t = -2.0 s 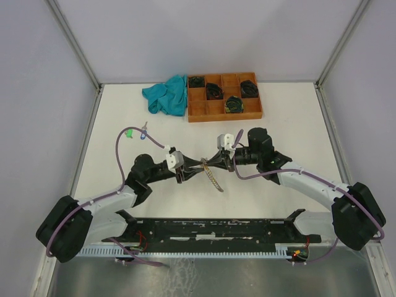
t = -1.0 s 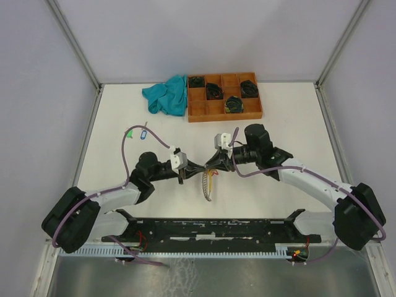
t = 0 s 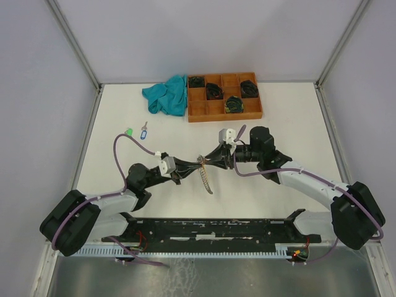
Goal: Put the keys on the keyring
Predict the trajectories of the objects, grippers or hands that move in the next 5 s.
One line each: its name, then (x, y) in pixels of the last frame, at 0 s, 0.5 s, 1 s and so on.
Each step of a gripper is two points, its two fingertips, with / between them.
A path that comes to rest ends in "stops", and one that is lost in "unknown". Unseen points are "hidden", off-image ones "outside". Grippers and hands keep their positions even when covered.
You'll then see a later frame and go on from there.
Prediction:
keyring with metal coil and tags: (205, 174) (204, 176) (204, 176) (204, 178) (204, 178) (204, 178) (206, 178) (208, 178) (214, 182) (215, 181) (211, 184)
robot's left gripper: (201, 164)/(201, 164) (201, 164)/(201, 164) (202, 165)/(202, 165) (202, 166)/(202, 166) (203, 166)/(203, 166) (203, 168)/(203, 168) (205, 169)/(205, 169) (205, 167)/(206, 171) (201, 163)/(203, 169) (206, 167)/(207, 172) (208, 167)/(209, 172)
robot's right gripper: (205, 162)/(205, 158) (205, 166)/(205, 161) (205, 166)/(205, 162) (205, 166)/(204, 164) (204, 169)/(204, 166) (204, 169)/(204, 168) (206, 169)/(206, 169) (205, 167)/(205, 167) (213, 169)/(213, 169) stops

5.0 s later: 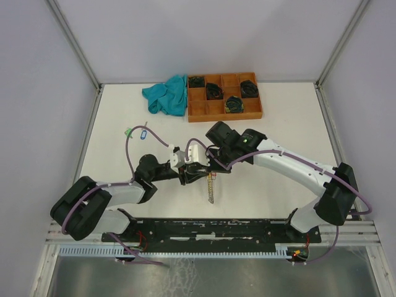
keyring with metal coil and tags: (211, 184) (209, 183) (210, 181) (207, 182) (207, 180) (206, 176) (205, 174) (204, 175) (204, 177) (208, 180) (214, 184)
robot's left gripper: (208, 167)/(209, 172) (209, 166)/(210, 170) (208, 165)/(209, 169) (209, 166)/(209, 168) (209, 168)/(209, 168) (205, 162)/(205, 162) (204, 161)/(204, 161) (204, 162)/(204, 162) (205, 165)/(205, 165) (204, 163)/(205, 167) (204, 165)/(205, 170)
robot's right gripper: (214, 171)/(214, 171) (213, 171)/(213, 171) (212, 168)/(212, 168) (211, 168)/(211, 168) (211, 169)/(211, 169) (215, 160)/(216, 157) (209, 161)/(209, 157) (206, 163)/(206, 159) (205, 165)/(205, 165) (208, 161)/(208, 161) (213, 169)/(213, 169)

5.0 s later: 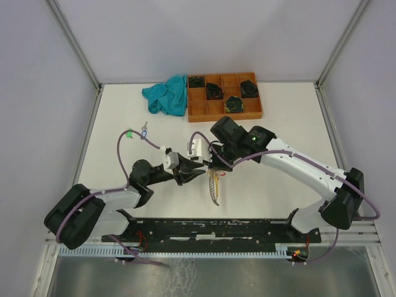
keyring with metal coil and tags: (214, 184) (212, 183) (211, 184) (208, 183) (204, 178) (208, 177) (207, 177) (208, 177) (212, 172) (214, 170) (214, 168)
robot's left gripper: (204, 165)/(205, 170) (208, 166)/(209, 171) (210, 167)/(211, 170) (210, 169)/(210, 169) (206, 165)/(206, 165) (205, 164)/(205, 164) (205, 164)/(205, 164) (205, 161)/(205, 163) (191, 136)/(197, 140) (152, 119)/(159, 118) (145, 127)/(150, 127)
robot's right gripper: (213, 169)/(213, 169) (213, 170)/(213, 170) (212, 171)/(212, 171) (212, 170)/(212, 168) (213, 164)/(214, 160) (208, 164)/(208, 160) (206, 164)/(206, 162) (207, 164)/(207, 164) (213, 160)/(213, 160) (218, 157)/(218, 157) (219, 156)/(219, 156)

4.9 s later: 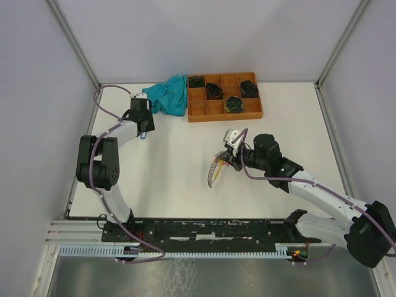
keyring with metal coil and tags: (215, 169) (215, 168) (218, 169) (216, 170) (216, 170) (216, 170) (216, 171) (213, 172) (217, 171) (218, 177) (217, 181)
key with blue tag: (144, 131) (144, 131) (145, 131) (147, 131) (148, 131) (148, 131) (149, 132) (182, 139) (195, 156) (202, 179) (200, 182)
robot's left gripper: (145, 127)/(151, 127) (141, 127)/(145, 127) (141, 129)/(146, 129) (145, 127)/(150, 127) (147, 126)/(151, 126) (149, 129)/(150, 129) (150, 129)/(150, 129) (182, 141)/(182, 141) (195, 156)/(195, 156) (206, 173)/(207, 174) (204, 163)/(206, 168)
robot's right gripper: (219, 156)/(219, 156) (219, 156)/(219, 156) (219, 156)/(219, 156) (219, 157)/(219, 157) (219, 157)/(219, 157) (218, 157)/(218, 157) (218, 159)/(218, 159) (216, 159)/(216, 159) (221, 158)/(221, 158) (223, 165)/(223, 165) (222, 169)/(222, 169)

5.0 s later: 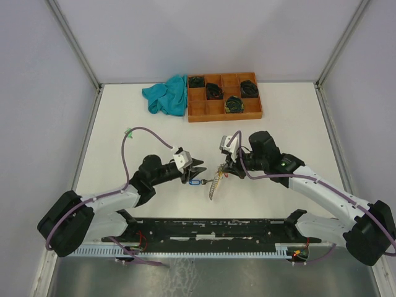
keyring with metal coil and tags: (217, 181) (217, 185) (218, 188) (217, 187) (212, 183) (197, 171) (178, 158) (169, 154) (169, 155) (171, 155) (172, 157)
robot's left gripper: (204, 163)/(206, 168) (210, 168)/(211, 174) (215, 172)/(215, 176) (216, 174)/(216, 176) (216, 173)/(216, 173) (195, 159)/(195, 159) (166, 146)/(166, 146) (159, 145)/(159, 145) (160, 145)/(160, 145) (161, 145)/(161, 145) (163, 146)/(163, 146)
robot's right gripper: (222, 169)/(222, 169) (219, 174)/(219, 174) (217, 175)/(217, 175) (216, 174)/(216, 174) (217, 173)/(217, 173) (214, 171)/(215, 165) (202, 184)/(203, 180) (196, 178)/(198, 174) (198, 182)/(200, 179) (208, 176)/(208, 176) (204, 179)/(205, 177)

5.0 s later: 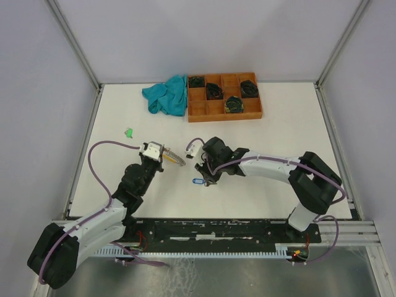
keyring with metal coil and tags: (172, 157) (173, 158) (174, 159) (174, 159) (174, 159) (174, 158) (176, 159) (180, 162) stops
key with blue tag: (204, 182) (204, 183) (206, 183) (208, 182) (209, 182) (209, 183) (212, 174) (213, 170) (211, 170) stops
robot's left gripper: (163, 146)/(163, 146) (163, 148)/(163, 148) (164, 149)/(164, 149) (164, 149)/(164, 149) (164, 149)/(164, 149) (165, 149)/(165, 149) (166, 149)/(166, 149) (171, 151)/(171, 151) stops
robot's right gripper: (205, 179)/(206, 177) (203, 182)/(203, 181) (205, 183)/(206, 180) (208, 180)/(210, 177) (209, 181)/(211, 179) (209, 181)/(210, 181) (212, 168)/(212, 168) (215, 170)/(215, 170) (210, 170)/(212, 169) (210, 165)/(215, 161) (213, 167)/(218, 163)

